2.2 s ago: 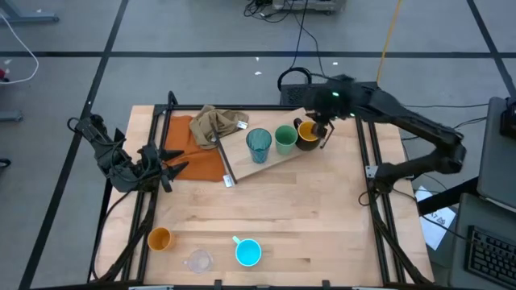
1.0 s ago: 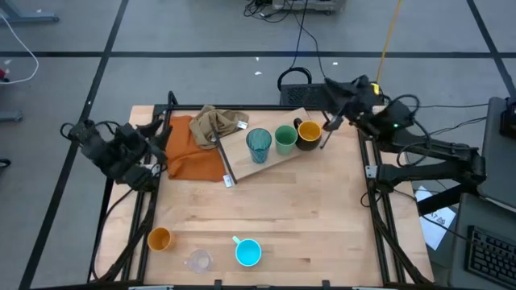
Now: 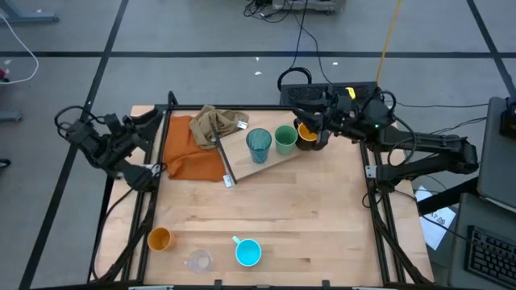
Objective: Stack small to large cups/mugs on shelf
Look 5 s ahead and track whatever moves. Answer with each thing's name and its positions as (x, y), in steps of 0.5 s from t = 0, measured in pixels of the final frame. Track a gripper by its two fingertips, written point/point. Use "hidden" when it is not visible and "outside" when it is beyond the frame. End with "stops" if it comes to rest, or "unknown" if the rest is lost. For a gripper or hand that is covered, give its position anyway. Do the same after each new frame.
robot's left gripper: (159, 110)/(163, 115) (157, 114)/(165, 126) (153, 143)/(152, 158) (151, 154)/(149, 169) (152, 123)/(149, 138) (144, 83)/(147, 94) (98, 70)/(110, 75) (126, 94)/(134, 103) (147, 155)/(145, 162) (160, 195)/(159, 205) (158, 214)/(156, 225)
robot's right gripper: (293, 108)/(294, 102) (300, 103)/(301, 97) (303, 100)/(304, 95) (300, 100)/(301, 94) (298, 104)/(298, 99) (296, 109)/(297, 103) stops

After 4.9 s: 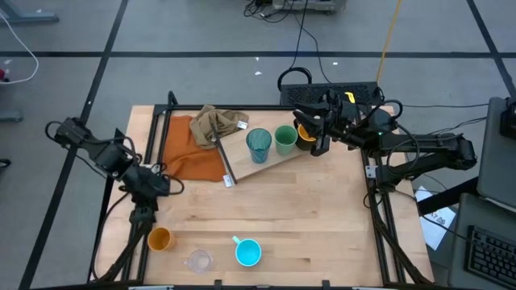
small orange cup: (161, 239) (161, 239) (161, 239) (161, 239) (161, 239) (161, 239) (169, 231) (181, 218) (193, 205) (203, 181) (212, 150)
robot's left gripper: (157, 211)/(155, 222) (155, 219)/(153, 231) (159, 219)/(159, 231) (158, 225)/(157, 238) (159, 225)/(160, 238) (162, 223)/(163, 236) (161, 225)/(161, 236) (162, 229)/(162, 229) (178, 207)/(178, 207) (195, 166)/(195, 166) (202, 132)/(202, 132)
robot's right gripper: (295, 110)/(296, 104) (295, 110)/(296, 104) (296, 108)/(297, 102) (302, 106)/(303, 100) (308, 104)/(308, 98) (308, 104)/(309, 98) (311, 103)/(312, 96) (316, 101)/(317, 94) (327, 100)/(328, 93) (336, 99)/(337, 92) (340, 97)/(342, 90)

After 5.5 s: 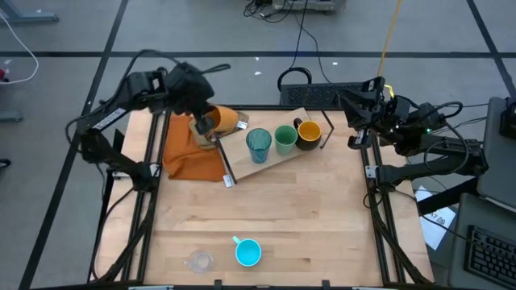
small orange cup: (222, 119) (230, 112) (231, 115) (232, 118) (231, 125) (233, 128) (235, 131) (235, 132) stops
robot's left gripper: (212, 109)/(212, 109) (221, 100)/(221, 100) (226, 106)/(226, 106) (228, 108)/(228, 108) (227, 116)/(227, 116) (231, 119)/(231, 119) (232, 123)/(232, 123) (232, 124)/(232, 124) stops
robot's right gripper: (342, 97)/(344, 90) (344, 98)/(345, 91) (345, 98)/(346, 91) (344, 100)/(346, 93) (350, 100)/(352, 93) stops

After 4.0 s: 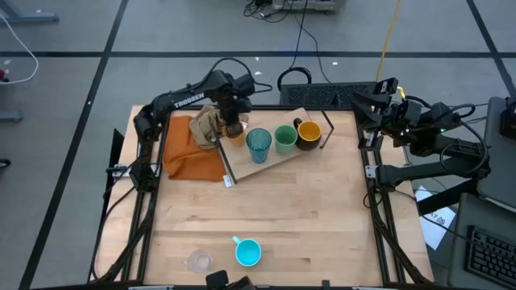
robot's left gripper: (232, 125)/(232, 125) (233, 127)/(233, 127) (233, 126)/(233, 127) (233, 125)/(233, 128) (232, 125)/(233, 128) (231, 122)/(233, 128) (233, 110)/(237, 121) (237, 80)/(244, 90) (168, 73)/(176, 86) (92, 98)/(100, 107) (102, 137)/(109, 142)
robot's right gripper: (352, 100)/(354, 93) (352, 100)/(354, 93) (352, 100)/(354, 93) (352, 100)/(354, 93) (352, 100)/(354, 93) (352, 100)/(354, 93) (352, 100)/(354, 93) (352, 99)/(354, 92) (353, 96)/(355, 89) (353, 95)/(355, 89) (331, 96)/(333, 90)

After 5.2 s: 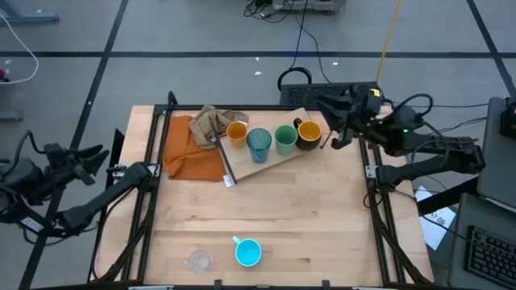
robot's left gripper: (103, 144)/(109, 149) (108, 145)/(112, 151) (117, 142)/(122, 147) (117, 139)/(121, 144) (117, 140)/(121, 144) (118, 140)/(122, 145) (116, 139)/(120, 143) (121, 145)/(126, 152) stops
robot's right gripper: (317, 101)/(318, 95) (307, 105)/(307, 99) (271, 150)/(270, 143) (256, 189)/(256, 183) (251, 220)/(250, 215) (250, 220)/(249, 216) (244, 205)/(243, 200) (236, 211)/(235, 206) (249, 226)/(250, 215) (257, 235)/(258, 222) (248, 245)/(249, 233)

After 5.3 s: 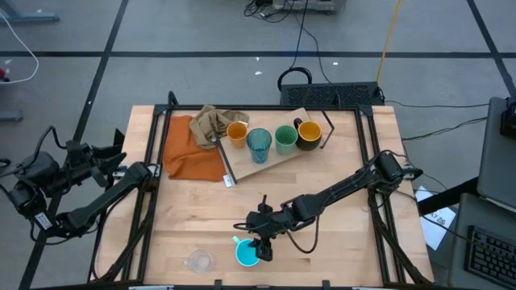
light blue mug: (248, 252) (248, 252) (246, 257) (247, 258) (248, 259) (248, 261) (240, 246) (227, 206) (250, 143) (261, 98) (264, 71)
robot's left gripper: (122, 146)/(126, 153) (122, 146)/(127, 153) (122, 146)/(127, 154) (122, 147)/(127, 154) (122, 146)/(127, 153) (122, 146)/(127, 153) (122, 146)/(127, 154) (122, 146)/(126, 153) (115, 132)/(117, 139) (132, 115)/(134, 118) (142, 108)/(146, 112)
robot's right gripper: (247, 245)/(249, 233) (248, 246)/(249, 234) (246, 255)/(247, 243) (247, 257)/(248, 245) (248, 254)/(248, 247) (249, 249)/(249, 249) (243, 234)/(243, 234) (229, 194)/(229, 194) (254, 127)/(254, 127) (276, 89)/(276, 89) (270, 45)/(270, 45)

